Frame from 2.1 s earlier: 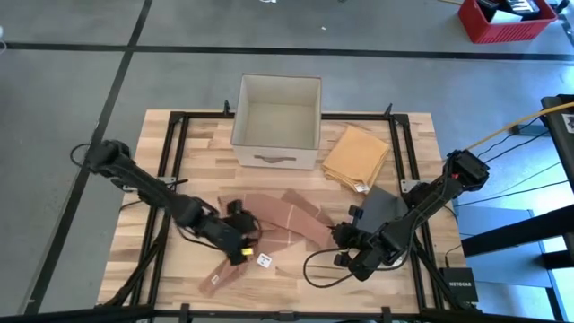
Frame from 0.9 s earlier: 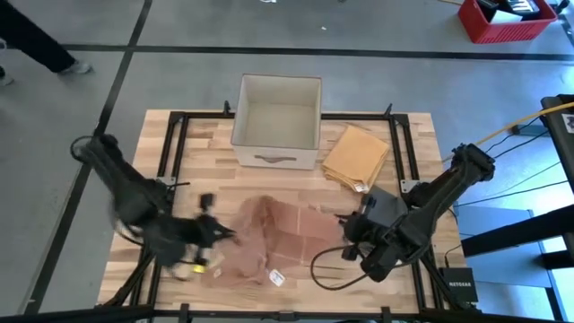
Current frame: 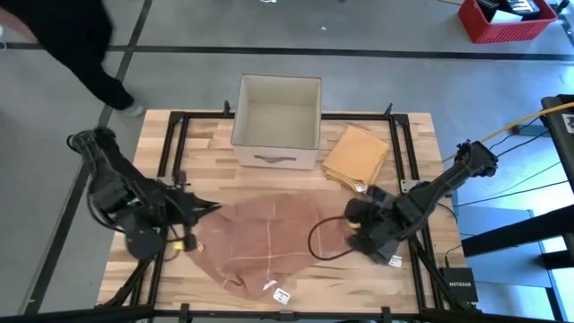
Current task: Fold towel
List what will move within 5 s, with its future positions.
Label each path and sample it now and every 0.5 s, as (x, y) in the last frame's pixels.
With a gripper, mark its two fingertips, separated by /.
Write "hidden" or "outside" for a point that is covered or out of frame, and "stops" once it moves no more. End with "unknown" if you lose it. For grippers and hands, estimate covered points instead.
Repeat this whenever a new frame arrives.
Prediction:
pink checked towel: (267, 240) (267, 240) (267, 240) (267, 240) (271, 240) (284, 240) (289, 240) (289, 240) (288, 241) (290, 232) (294, 193)
robot's left gripper: (221, 205)/(221, 205) (262, 216)/(262, 217) (277, 226)/(277, 226) (276, 228)/(276, 229) (275, 227)/(275, 230) (234, 217)/(236, 226) (244, 221)/(246, 229) (248, 229)/(249, 236) (246, 238)/(246, 238) (235, 224)/(235, 224) (227, 169)/(227, 169)
robot's right gripper: (349, 219)/(351, 214) (297, 230)/(298, 216) (278, 226)/(280, 213) (278, 231)/(279, 218) (279, 221)/(279, 219) (319, 226)/(320, 225) (331, 237)/(331, 236) (329, 234)/(329, 234) (329, 233)/(329, 233) (335, 214)/(336, 214) (362, 143)/(362, 142)

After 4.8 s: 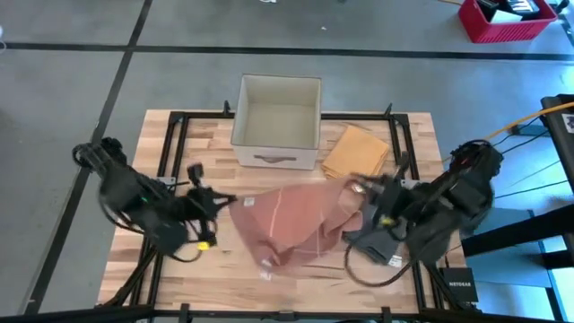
pink checked towel: (294, 220) (294, 153) (281, 120) (272, 106) (271, 112) (277, 154) (283, 223) (282, 247) (276, 237) (270, 227) (269, 232)
robot's left gripper: (237, 197)/(237, 197) (205, 129)/(205, 130) (174, 77)/(175, 77) (149, 37)/(150, 38) (155, 44)/(156, 45) (187, 120)/(187, 121) (191, 255)/(191, 256) (146, 209)/(146, 209) (157, 164)/(157, 165) (180, 178)/(180, 178) (195, 207)/(195, 208)
robot's right gripper: (349, 176)/(350, 175) (376, 99)/(377, 99) (395, 60)/(396, 59) (398, 43)/(398, 43) (388, 55)/(388, 55) (373, 120)/(373, 120) (376, 213)/(376, 213) (410, 181)/(410, 181) (384, 133)/(385, 133) (358, 152)/(358, 151) (344, 165)/(344, 165)

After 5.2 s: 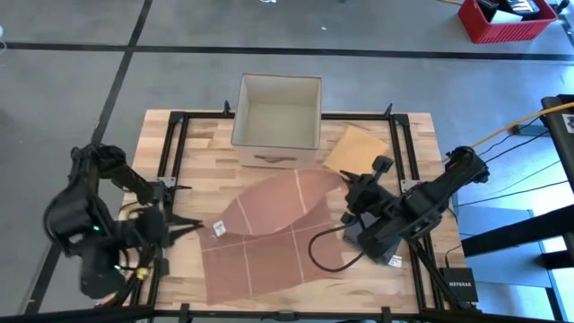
pink checked towel: (271, 238) (271, 235) (267, 223) (266, 221) (268, 230) (268, 240) stops
robot's left gripper: (203, 222)/(203, 223) (207, 219)/(207, 220) (203, 157)/(203, 158) (195, 144)/(196, 144) (209, 209)/(209, 210) (198, 246)/(198, 247) (203, 268)/(204, 269) (208, 280)/(208, 281) (208, 281)/(208, 282) (200, 286)/(200, 297) (222, 268)/(224, 278)
robot's right gripper: (342, 172)/(342, 172) (332, 177)/(332, 177) (316, 145)/(316, 145) (311, 133)/(311, 133) (325, 186)/(325, 185) (333, 215)/(333, 214) (338, 248)/(338, 248) (344, 256)/(344, 256) (343, 260)/(343, 259) (349, 274)/(346, 264) (330, 268)/(328, 257)

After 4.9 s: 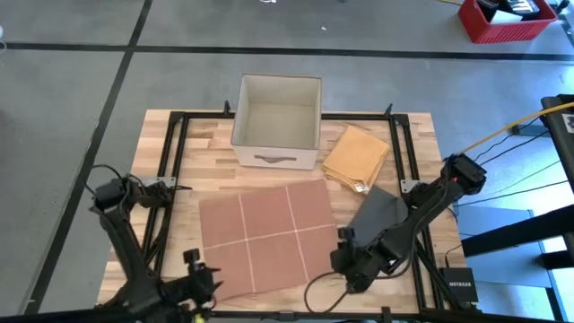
robot's left gripper: (221, 270)/(223, 280) (213, 275)/(213, 283) (200, 277)/(200, 287) (211, 245)/(213, 261) (202, 235)/(203, 249) (200, 235)/(200, 248) (198, 234)/(199, 247) (198, 235)/(199, 248) (198, 238)/(198, 246) (199, 237)/(199, 237) (196, 229)/(196, 229)
robot's right gripper: (335, 270)/(333, 259) (332, 271)/(330, 261) (335, 278)/(332, 267) (315, 238)/(314, 225) (314, 236)/(313, 218) (314, 237)/(313, 220) (317, 244)/(315, 226) (321, 242)/(319, 225) (323, 238)/(322, 228) (323, 233)/(323, 232) (327, 226)/(327, 225)

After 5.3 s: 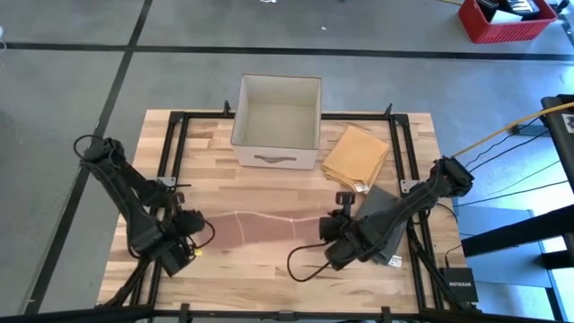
pink checked towel: (262, 230) (265, 229) (263, 246) (260, 253) (257, 249) (257, 249) (257, 249) (257, 248) (257, 248) (257, 245) (258, 242)
robot's left gripper: (197, 218)/(197, 218) (198, 220)/(198, 220) (197, 266)/(197, 267) (198, 234)/(198, 234) (196, 231)/(198, 237) (220, 234)/(223, 244) (251, 240)/(252, 249) (248, 244)/(249, 253) (252, 243)/(253, 252) (261, 243)/(262, 252) (266, 238)/(267, 246)
robot's right gripper: (329, 214)/(329, 214) (335, 206)/(335, 206) (344, 262)/(344, 261) (337, 231)/(337, 231) (338, 232)/(340, 223) (323, 245)/(325, 231) (323, 252)/(327, 241) (320, 249)/(327, 242) (314, 246)/(321, 240) (312, 237)/(314, 235) (314, 237)/(315, 237)

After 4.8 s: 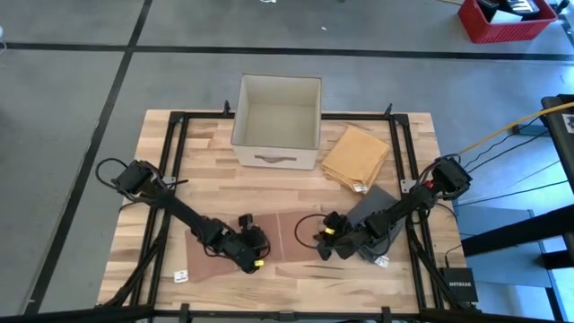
pink checked towel: (258, 242) (257, 241) (253, 241) (249, 241) (246, 242) (245, 242) (244, 243) (245, 244) stops
robot's left gripper: (265, 238)/(267, 247) (265, 239)/(265, 247) (264, 240)/(265, 249) (259, 241)/(259, 250) (254, 237)/(256, 246) (260, 241)/(262, 250) (231, 250)/(233, 258) (241, 249)/(242, 257) (238, 253)/(239, 262) (220, 254)/(222, 263) (223, 252)/(225, 261)
robot's right gripper: (314, 236)/(315, 235) (310, 237)/(310, 237) (291, 232)/(291, 231) (285, 228)/(285, 227) (281, 228)/(281, 227) (267, 233)/(267, 232) (266, 234)/(266, 234) (249, 239)/(249, 238) (245, 240)/(245, 240) (242, 241)/(242, 240) (241, 237)/(241, 237)

